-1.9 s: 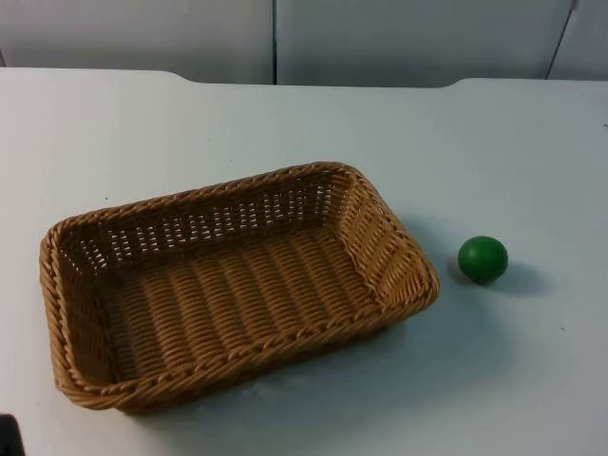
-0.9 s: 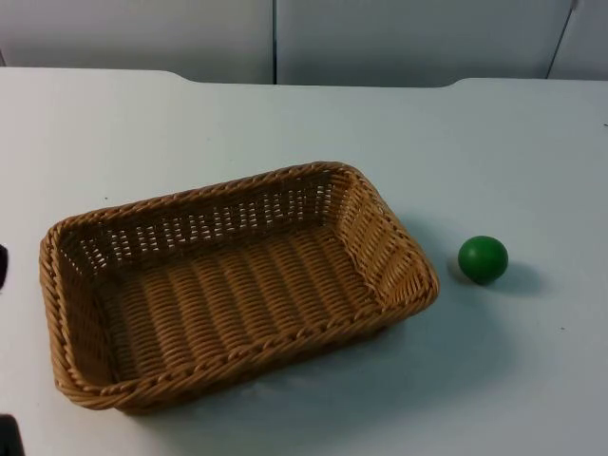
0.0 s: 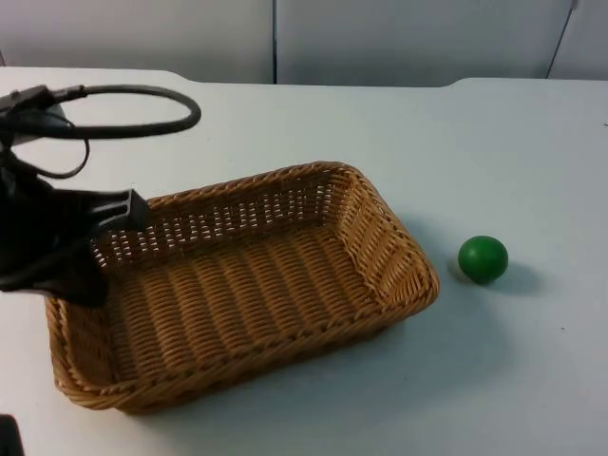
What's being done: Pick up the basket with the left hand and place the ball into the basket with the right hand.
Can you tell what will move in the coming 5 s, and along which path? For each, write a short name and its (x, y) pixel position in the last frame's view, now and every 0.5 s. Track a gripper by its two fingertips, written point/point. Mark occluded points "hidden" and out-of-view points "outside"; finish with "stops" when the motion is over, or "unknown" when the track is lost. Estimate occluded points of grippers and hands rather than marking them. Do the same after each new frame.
brown wicker basket: (232, 284) (232, 284) (232, 284) (232, 284) (236, 284) (225, 287) (227, 265) (216, 241) (228, 219) (237, 211) (234, 202)
robot's left gripper: (111, 291)/(111, 291) (47, 270)/(47, 270) (14, 279)/(85, 273) (31, 292)/(102, 283) (55, 324)/(106, 317) (65, 307)/(80, 303) (85, 276)/(97, 272) (47, 241)/(59, 236) (77, 227)/(89, 221) (78, 225)/(89, 219) (76, 217)/(88, 211)

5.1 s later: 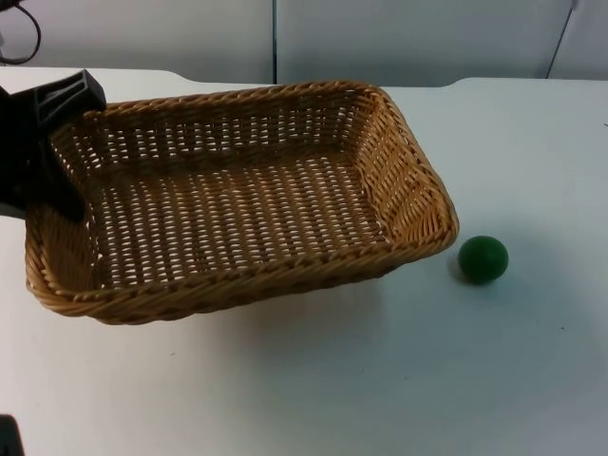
brown wicker basket: (234, 200) (233, 199) (233, 199) (233, 199) (232, 198) (231, 195) (230, 190) (228, 184) stops
green ball: (483, 259) (483, 259) (483, 259) (483, 259) (483, 259) (483, 259) (483, 259) (483, 259) (496, 262) (545, 113) (447, 46)
robot's left gripper: (76, 216)/(88, 210) (76, 214)/(87, 208) (76, 214)/(87, 208) (76, 214)/(87, 208) (76, 214)/(87, 208) (76, 212)/(87, 206) (75, 208)/(86, 202) (73, 199)/(84, 193) stops
robot's right gripper: outside outside outside outside (590, 290)/(606, 285) (495, 243)/(565, 254) (476, 229)/(539, 248) (458, 235)/(519, 249) (466, 261)/(520, 272) (517, 159)/(559, 156) (431, 38)/(476, 37)

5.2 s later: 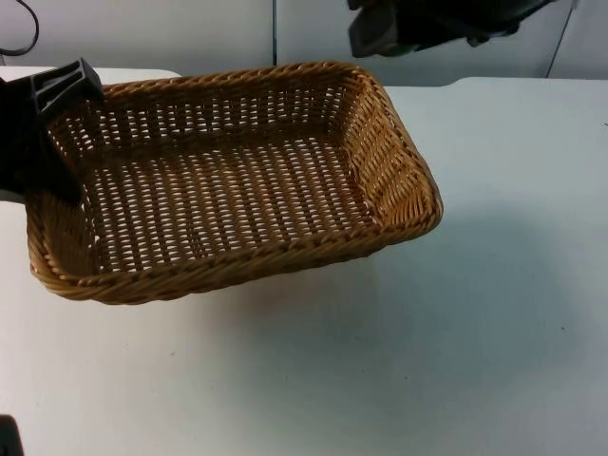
brown wicker basket: (227, 182) (227, 182) (227, 182) (227, 182) (226, 183) (226, 183) (224, 175) (246, 206) (278, 259) (294, 256) (295, 255)
green ball: (391, 30) (278, 85) (194, 139) (215, 166) (255, 205) (300, 223) (326, 211) (341, 246) (366, 306) (373, 275) (369, 240)
robot's left gripper: (73, 199)/(84, 193) (73, 199)/(84, 193) (73, 199)/(84, 193) (73, 198)/(84, 192) (73, 198)/(84, 192) (73, 198)/(84, 192) (71, 190)/(82, 184) (99, 188)/(109, 184) (138, 260)/(147, 257) (146, 240)/(193, 216) (115, 199)/(160, 171)
robot's right gripper: (353, 42)/(400, 39) (256, 140)/(300, 128) (194, 153)/(237, 140) (193, 171)/(234, 155) (182, 162)/(233, 143) (216, 71)/(216, 71) outside outside stops

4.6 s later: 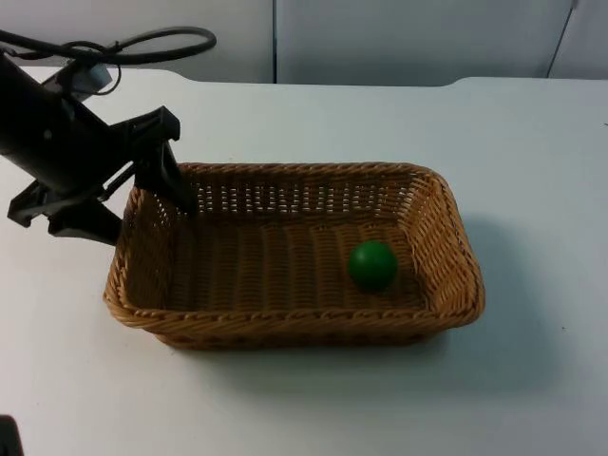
green ball: (372, 265) (369, 234) stops
robot's left gripper: (146, 240)/(196, 214) (95, 159)/(126, 142) outside outside outside outside stops

